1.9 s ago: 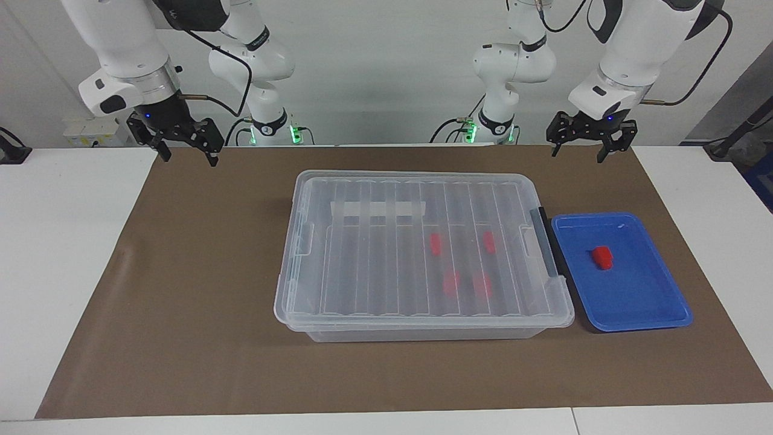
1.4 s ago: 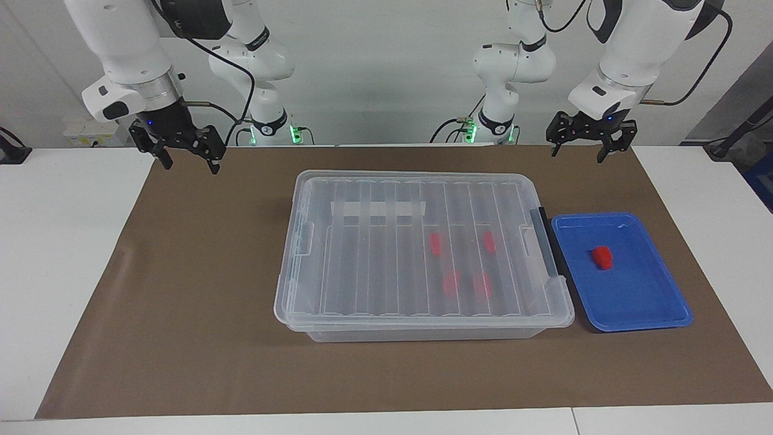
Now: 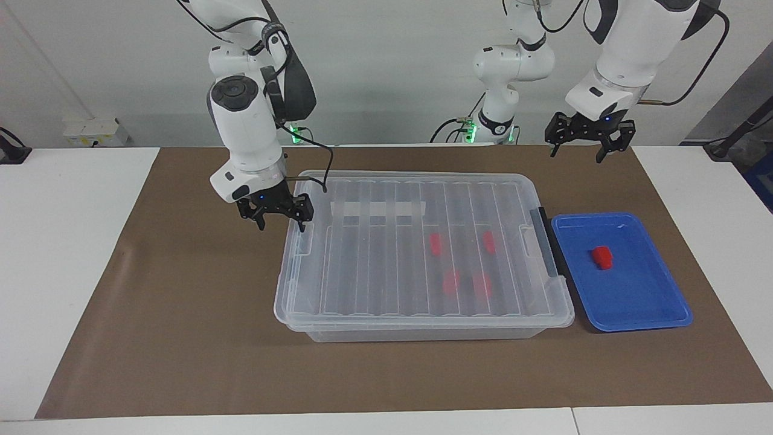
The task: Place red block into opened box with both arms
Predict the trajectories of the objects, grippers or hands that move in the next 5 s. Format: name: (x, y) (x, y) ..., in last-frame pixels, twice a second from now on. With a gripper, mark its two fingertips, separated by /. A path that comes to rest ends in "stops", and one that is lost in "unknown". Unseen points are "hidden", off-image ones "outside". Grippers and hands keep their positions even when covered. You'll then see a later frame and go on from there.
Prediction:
clear plastic lid: (417, 245) (415, 245) (396, 245) (359, 245) (322, 245) (301, 244) stops
robot's left gripper: (556, 154)/(599, 158) (557, 154)/(599, 159) (558, 154)/(601, 159) (558, 154)/(600, 159) (559, 154)/(602, 159) (575, 179)/(616, 181) (584, 224)/(620, 224) (597, 256)/(632, 255) (605, 258)/(638, 257) (597, 261)/(628, 260) (604, 263)/(616, 262)
robot's right gripper: (263, 227)/(300, 229) (259, 227)/(296, 229) (236, 231)/(274, 231) (200, 236)/(241, 232) (163, 236)/(205, 228) (134, 235)/(177, 223) (133, 234)/(176, 221) (137, 212)/(182, 203) (178, 198)/(221, 200) (192, 180)/(234, 187) (181, 168)/(223, 177)

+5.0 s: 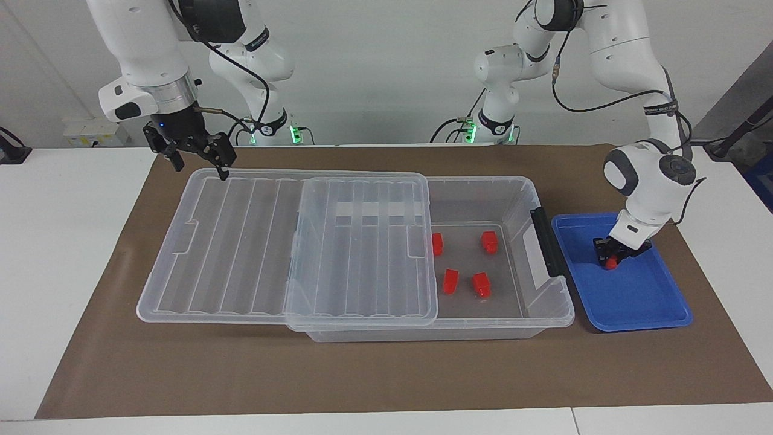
red block: (609, 257) (621, 248) (597, 218) (535, 219) (495, 227) (483, 237) (474, 250) (470, 256) stops
robot's left gripper: (604, 263)/(616, 262) (615, 251)/(627, 250) (584, 216)/(596, 213) (522, 219)/(534, 214) (487, 230)/(498, 226) (474, 243)/(485, 240) (466, 261)/(477, 258) (465, 264)/(477, 260) (465, 262)/(487, 255) (468, 253)/(492, 245) (484, 231)/(508, 224)
robot's right gripper: (181, 168)/(223, 177) (183, 168)/(224, 176) (185, 168)/(227, 176) (186, 168)/(227, 176) (185, 168)/(226, 176) (185, 168)/(228, 172) (187, 168)/(230, 171) (187, 168)/(231, 171) (185, 167)/(229, 171) (166, 175)/(204, 180) (146, 207)/(148, 207)

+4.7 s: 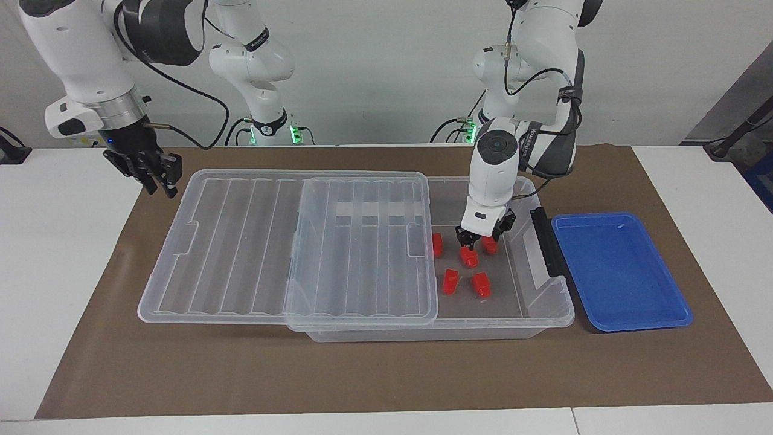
clear plastic lid: (295, 244) (295, 244) (295, 244) (296, 244) (307, 244) (331, 244) (363, 245) (393, 245) (411, 245) stops
robot's left gripper: (472, 249)/(495, 241) (510, 217)/(537, 210) (586, 214)/(615, 213) (610, 234)/(639, 235) (584, 232)/(623, 236) (607, 190)/(651, 193) (612, 162)/(658, 165) (607, 159)/(652, 163) (605, 151)/(651, 156) (591, 147)/(637, 154) (586, 147)/(633, 154)
robot's right gripper: (152, 191)/(171, 195) (131, 220)/(131, 220) (135, 244)/(135, 244) (152, 248)/(152, 248) (172, 252)/(172, 252) (197, 256)/(198, 256) (226, 255)/(226, 255) (258, 251)/(259, 251) (279, 247)/(279, 247) (282, 246)/(283, 246) (266, 241)/(267, 241)

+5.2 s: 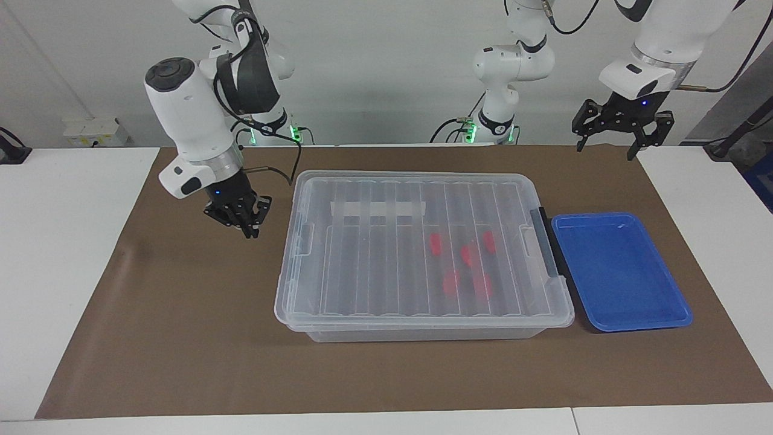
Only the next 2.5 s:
robot's left gripper: (583, 148)/(630, 155) (583, 152)/(631, 159) (581, 156)/(628, 161) (590, 158)/(638, 162) (588, 168)/(634, 173) (588, 169)/(634, 174)
robot's right gripper: (251, 235)/(255, 235) (182, 208)/(216, 211) (153, 171)/(195, 178) (158, 163)/(201, 169) (162, 158)/(205, 165) (164, 159)/(208, 163)

